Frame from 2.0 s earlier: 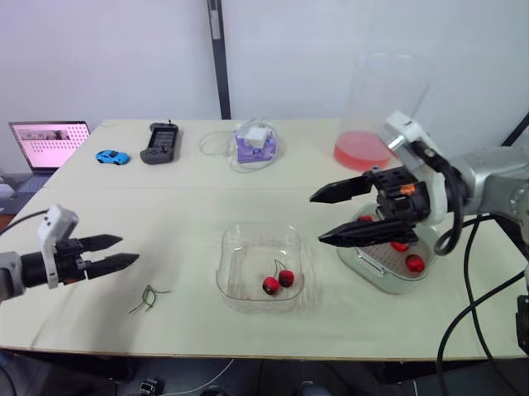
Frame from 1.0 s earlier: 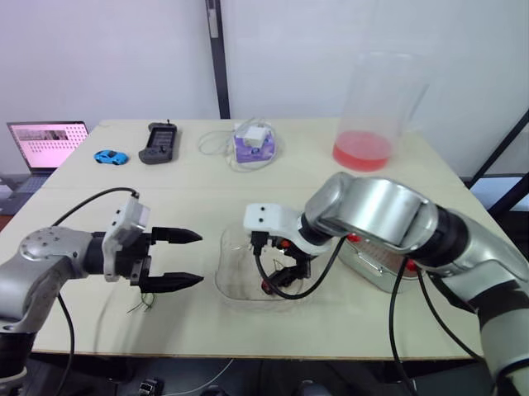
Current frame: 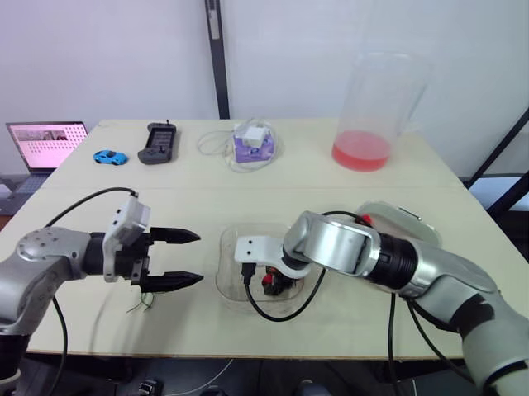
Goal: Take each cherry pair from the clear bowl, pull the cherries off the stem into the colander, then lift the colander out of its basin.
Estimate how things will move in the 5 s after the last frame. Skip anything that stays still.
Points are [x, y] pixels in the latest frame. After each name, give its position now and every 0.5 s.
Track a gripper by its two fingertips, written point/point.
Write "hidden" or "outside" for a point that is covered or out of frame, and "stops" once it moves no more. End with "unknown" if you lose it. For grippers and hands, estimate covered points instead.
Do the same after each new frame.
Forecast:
red cherry: hidden hidden [264, 264] [264, 264] [264, 259] [264, 242] [274, 204] [285, 182] [282, 178] [283, 174] [283, 180]
red cherry: [269, 282] [257, 272] [249, 271] [249, 270] [247, 266] [247, 252] [257, 215] [269, 195] [265, 190] stops
green forked cherry stem: hidden hidden [256, 256] [256, 252] [255, 248] [255, 231] [265, 191] [275, 174] [274, 167] [275, 165] [275, 169]
left gripper: [201, 238]/[204, 276] [202, 235]/[205, 273] [201, 233]/[204, 270] [206, 229]/[207, 267] [205, 230]/[207, 266] [208, 218]/[212, 253] [222, 182]/[230, 208] [254, 162]/[269, 176] [274, 153]/[284, 159] [277, 155]/[280, 157] [279, 159]/[281, 162]
right gripper: [274, 269]/[268, 292] [266, 264]/[266, 285] [260, 255]/[250, 278] [265, 254]/[258, 282] [264, 253]/[256, 273] [264, 236]/[257, 246] [275, 196]/[269, 208] [285, 174]/[284, 191] [283, 170]/[280, 186] [294, 157]/[283, 180] [321, 146]/[294, 177]

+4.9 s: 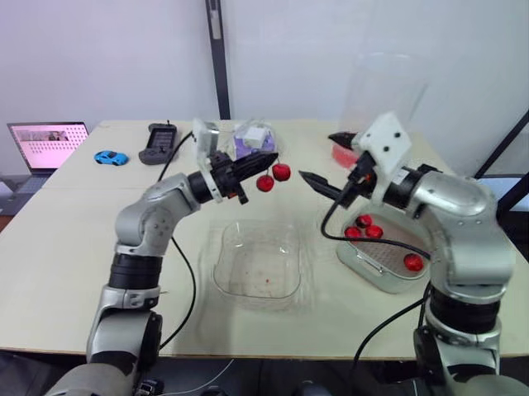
red cherry: [281, 172] [291, 210] [294, 207] [297, 204] [303, 204] [314, 228] [365, 230] [406, 244] [396, 250] [387, 250] [381, 247]
red cherry: [264, 183] [273, 213] [276, 213] [279, 213] [281, 214] [281, 213] [275, 212] [267, 208] [270, 205] [271, 205] [273, 211]
green forked cherry stem: [273, 163] [283, 194] [286, 192] [290, 191] [291, 191] [293, 193] [287, 192] [279, 189] [283, 186] [284, 185] [286, 189]
left gripper: [276, 153]/[279, 155] [289, 184]/[292, 187] [292, 183]/[294, 187] [295, 182]/[297, 186] [297, 183]/[300, 186] [298, 182]/[299, 186] [291, 181]/[293, 185] [282, 178]/[284, 181] [285, 174]/[287, 177] [287, 173]/[289, 176] [290, 178]/[293, 181]
right gripper: [328, 137]/[298, 172] [292, 181]/[277, 198] [294, 188]/[280, 202] [296, 195]/[283, 206] [300, 197]/[289, 209] [310, 222]/[301, 234] [361, 224]/[352, 237] [375, 226]/[365, 243] [297, 205]/[284, 228] [263, 200]/[256, 212] [264, 207]/[260, 214]

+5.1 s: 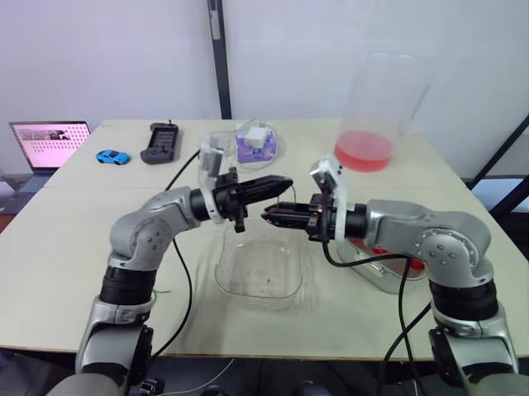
red cherry: [274, 213] [292, 230] [373, 239] [405, 242] [403, 240] [402, 239] [402, 238] [402, 238] [403, 241] [403, 245] [403, 250]
green forked cherry stem: [287, 190] [288, 189] [271, 193] [240, 217] [199, 254] [159, 291] [151, 298] [151, 298] [152, 297] stops
left gripper: [291, 179]/[293, 182] [294, 173]/[297, 177] [277, 180]/[279, 184] [245, 205]/[248, 209] [204, 242]/[208, 246] [163, 278]/[168, 283] [184, 249]/[188, 267] [220, 204]/[224, 238] [243, 195]/[248, 231] [263, 195]/[270, 229] [277, 196]/[286, 229]
right gripper: [265, 209]/[261, 215] [282, 228]/[279, 235] [370, 224]/[364, 239] [387, 217]/[382, 238] [356, 206]/[356, 233] [325, 196]/[329, 229] [351, 207]/[350, 240] [391, 223]/[383, 255] [408, 228]/[393, 260] [420, 229]/[398, 263] [425, 234]/[398, 268]

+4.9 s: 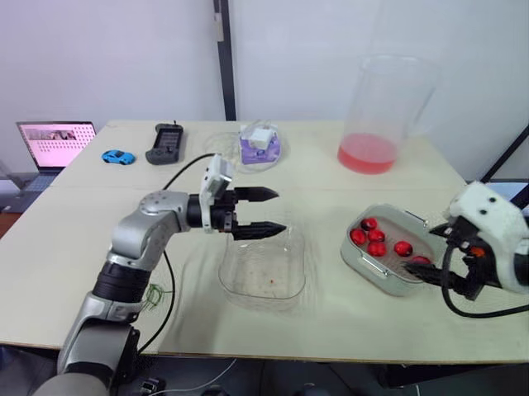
red cherry: [377, 249] [379, 250] [379, 250] [379, 250] [379, 250] [380, 250] [383, 248] [388, 237] [399, 219] [400, 223] [400, 228]
pale green colander: [393, 247] [397, 249] [397, 249] [397, 249] [397, 249] [398, 249] [403, 247] [406, 236] [412, 214] [413, 219] [413, 224]
dark red cherry: [369, 224] [372, 224] [372, 224] [372, 225] [372, 225] [376, 228] [379, 231] [383, 225] [393, 204] [394, 210] [395, 215]
red cherry: [358, 236] [362, 237] [362, 237] [362, 237] [362, 237] [364, 237] [366, 237] [371, 230] [383, 208] [383, 213] [383, 218]
red cherry: [376, 236] [379, 237] [379, 237] hidden hidden hidden hidden hidden [411, 213] [412, 218] [412, 224]
left gripper: [279, 195]/[287, 228] [272, 203]/[280, 236] [276, 210]/[283, 245] [276, 210]/[282, 246] [276, 210]/[281, 246] [273, 209]/[278, 246] [274, 210]/[279, 247] [281, 203]/[285, 240] stops
right gripper: [429, 231]/[403, 266] [407, 247]/[382, 279] [379, 250]/[355, 280] [377, 253]/[360, 275] [375, 257]/[365, 269] [374, 259]/[369, 266] [376, 259]/[370, 266] [384, 248]/[378, 255] [393, 228]/[388, 234] [394, 233]/[388, 239] [394, 237]/[388, 244]

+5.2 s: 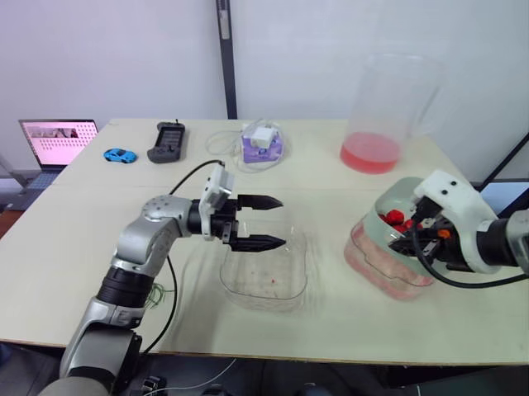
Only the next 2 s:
red cherry: [400, 230] [382, 206] [332, 194] [305, 208] [305, 215]
pale green colander: [413, 226] [395, 201] [342, 185] [315, 197] [315, 202]
dark red cherry: [395, 218] [377, 195] [330, 186] [307, 201] [307, 206]
red cherry: [383, 220] [366, 198] [318, 187] [294, 200] [294, 206]
red cherry: [412, 226] [393, 202] hidden hidden hidden
left gripper: [283, 205]/[287, 242] [267, 208]/[273, 245] [233, 220]/[246, 255] [211, 226]/[229, 261] [202, 211]/[222, 241]
right gripper: [394, 239]/[388, 246] [378, 217]/[372, 224] [332, 201]/[327, 208] [307, 206]/[304, 219] [327, 179]/[326, 205]

